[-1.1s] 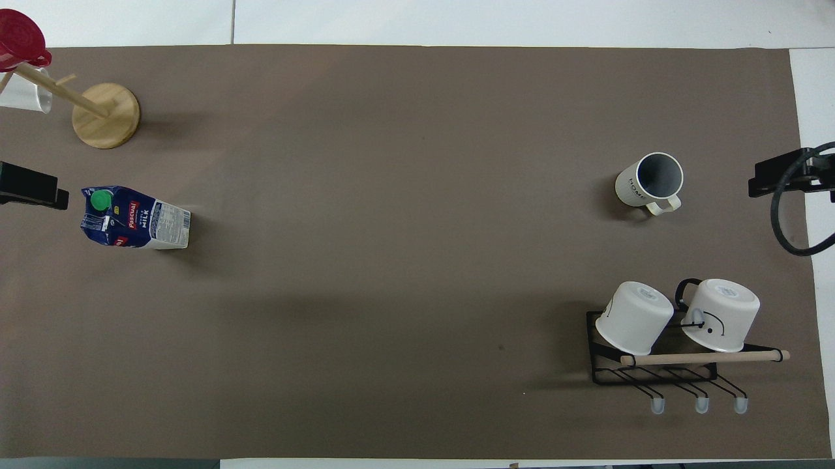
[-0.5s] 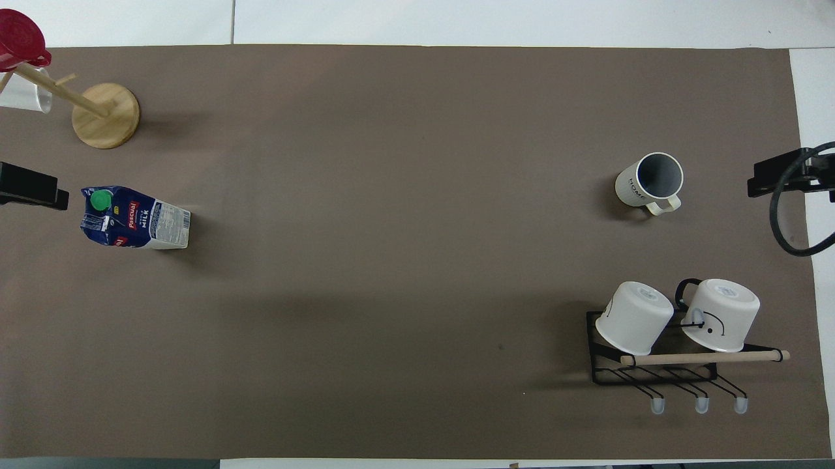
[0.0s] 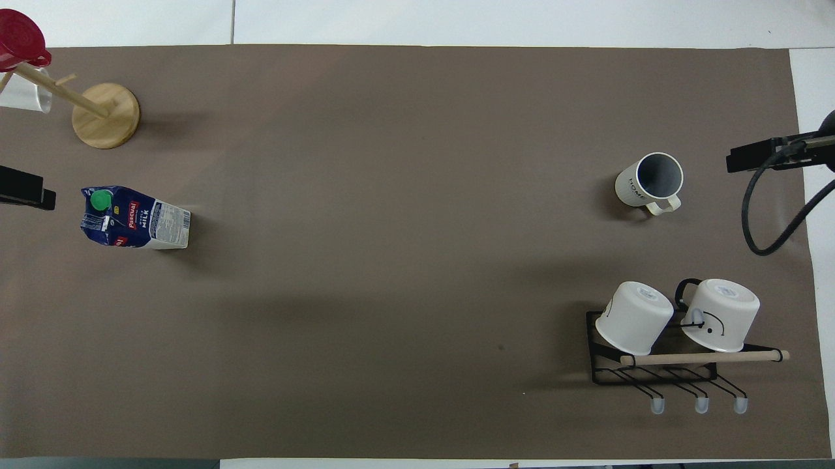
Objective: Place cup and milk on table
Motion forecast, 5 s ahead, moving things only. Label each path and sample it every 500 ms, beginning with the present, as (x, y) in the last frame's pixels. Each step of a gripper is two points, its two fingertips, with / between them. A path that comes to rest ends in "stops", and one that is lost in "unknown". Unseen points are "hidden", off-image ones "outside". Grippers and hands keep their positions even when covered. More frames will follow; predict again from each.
white mug with dark interior: (650, 182) (650, 182) (650, 182) (648, 179) (642, 164) (539, 161) (492, 184) (474, 200) (472, 207) stops
blue milk carton: (134, 218) (134, 218) (134, 218) (134, 218) (134, 218) (134, 217) (111, 214) (81, 211) (69, 209) (153, 191) (278, 199)
robot's left gripper: (45, 199)/outside (36, 198)/outside (81, 191)/(14, 195) (128, 201)/(71, 205) (135, 207)/(81, 210) (125, 203)/(89, 205) (83, 194)/(56, 196) (58, 195)/(30, 198) (41, 192)/(11, 194) (132, 171)/(102, 173) (274, 179)/(248, 182)
robot's right gripper: (804, 156)/(733, 164) (745, 132)/(692, 154) (695, 149)/(652, 170) (677, 161)/(656, 172) (663, 152)/(661, 153) (562, 157)/(559, 157) (496, 187)/(494, 187) (496, 197)/(494, 197) (503, 198)/(484, 200) (571, 168)/(517, 165) (686, 175)/(622, 168)

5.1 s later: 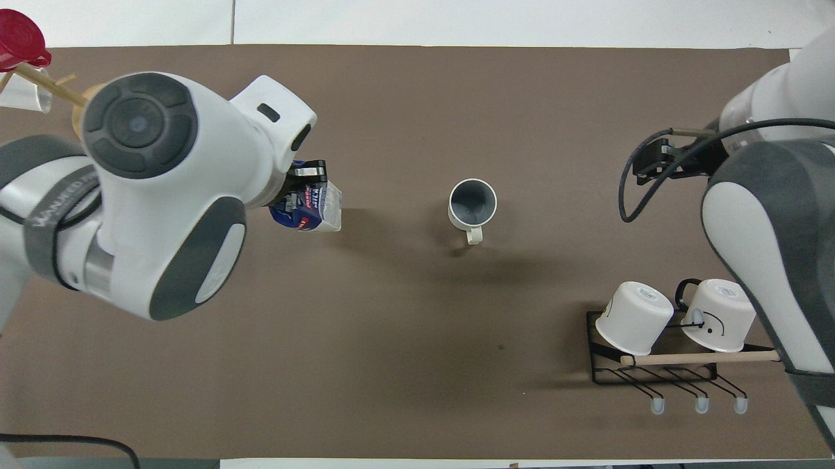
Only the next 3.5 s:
blue milk carton: (305, 202) (382, 203) (404, 194) stops
robot's left gripper: (300, 182)/(274, 185) (382, 192)/(359, 196) (407, 184)/(384, 188) (419, 178)/(379, 184) (382, 146)/(321, 161) (258, 160)/(190, 171) (169, 160)/(97, 171) (98, 174)/(23, 183)
robot's right gripper: (707, 185)/(641, 178) (801, 223)/(730, 214) outside/(758, 191) (830, 194)/(752, 189) outside/(760, 190) (832, 195)/(756, 189) (832, 194)/(756, 188) (829, 188)/(753, 183)

